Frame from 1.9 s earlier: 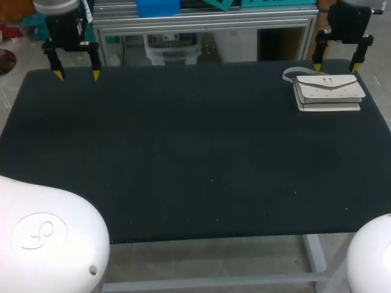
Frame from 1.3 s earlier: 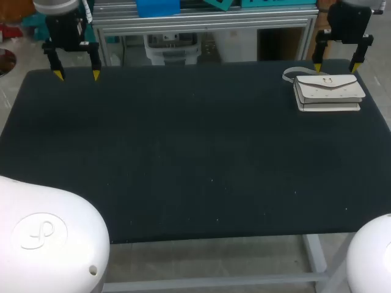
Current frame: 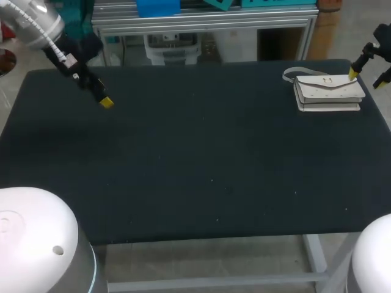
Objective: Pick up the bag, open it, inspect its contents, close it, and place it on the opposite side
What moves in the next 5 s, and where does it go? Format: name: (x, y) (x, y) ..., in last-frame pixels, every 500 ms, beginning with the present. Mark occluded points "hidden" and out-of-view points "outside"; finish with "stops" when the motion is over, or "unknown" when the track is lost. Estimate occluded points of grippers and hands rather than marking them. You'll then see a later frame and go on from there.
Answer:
white flap handbag: (328, 92) (328, 92) (328, 92) (328, 92) (325, 92) (320, 93) (306, 98) (287, 108) (270, 118) (254, 127) (229, 134)
robot's left gripper: (105, 94) (124, 102) (131, 109) (133, 111) (133, 114) (132, 118) stops
robot's right gripper: (365, 82) (363, 87) (367, 89) (362, 90) (357, 87) (349, 89) (334, 91) (324, 99) (320, 102) (288, 115) (258, 132)

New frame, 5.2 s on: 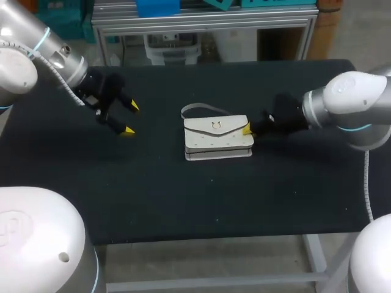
white flap handbag: (218, 136) (206, 137) (201, 137) stops
robot's left gripper: (132, 119) (132, 119) (132, 119) (132, 119) (132, 119) (132, 119) (147, 111) (156, 110) (156, 112) (163, 114) (166, 114)
robot's right gripper: (248, 133) (235, 133) (230, 134) (231, 133) (250, 120) (255, 115) (244, 114) (239, 128) (235, 133) (222, 139) (225, 139)

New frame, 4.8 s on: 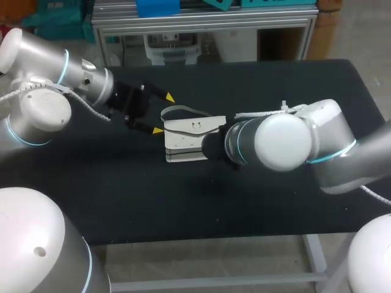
white flap handbag: (198, 138) (198, 138) (196, 138) (193, 139) (191, 139) stops
robot's left gripper: (164, 114) (167, 114) (166, 115) (166, 115) (172, 127) (180, 134) (181, 128) (173, 110) (174, 115) (180, 116) (180, 113)
robot's right gripper: (224, 141) (224, 138) (221, 137) (217, 142) (213, 144) stops

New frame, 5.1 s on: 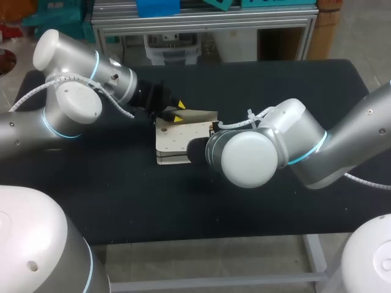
white flap handbag: (189, 137) (188, 133) (186, 129) (185, 126) (187, 124) (192, 118) (193, 115) (192, 111) stops
robot's left gripper: (180, 112) (181, 112) (179, 104) (181, 95) (180, 91) (181, 86) (179, 82) (180, 79) stops
robot's right gripper: (213, 144) (213, 144) (209, 140) (217, 127) (222, 118) (221, 104) (211, 97) (208, 100) (208, 109) (210, 96) (206, 103)

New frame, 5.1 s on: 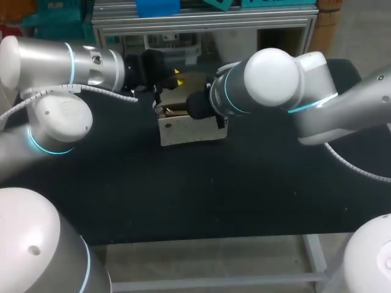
white flap handbag: (191, 110) (191, 113) (190, 116) (191, 117) (191, 116) (192, 114) (192, 116) (192, 127) (192, 130) stops
robot's left gripper: (180, 78) (180, 81) (178, 83) (178, 83) (178, 83) (178, 83) (179, 84) (181, 95) (183, 96) (184, 104) (185, 109)
robot's right gripper: (206, 105) (208, 113) (206, 114) (206, 114) (206, 113) (206, 110) (205, 101) (210, 106) (215, 123) (216, 136) (213, 143)

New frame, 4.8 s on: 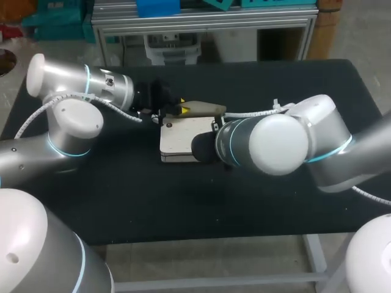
white flap handbag: (194, 132) (194, 134) (194, 136) (194, 136) (194, 136) (195, 141) stops
robot's left gripper: (185, 107) (184, 111) (185, 113) (185, 113) (186, 114) (187, 127) (186, 122) (186, 127) (186, 137) (184, 134) (185, 133)

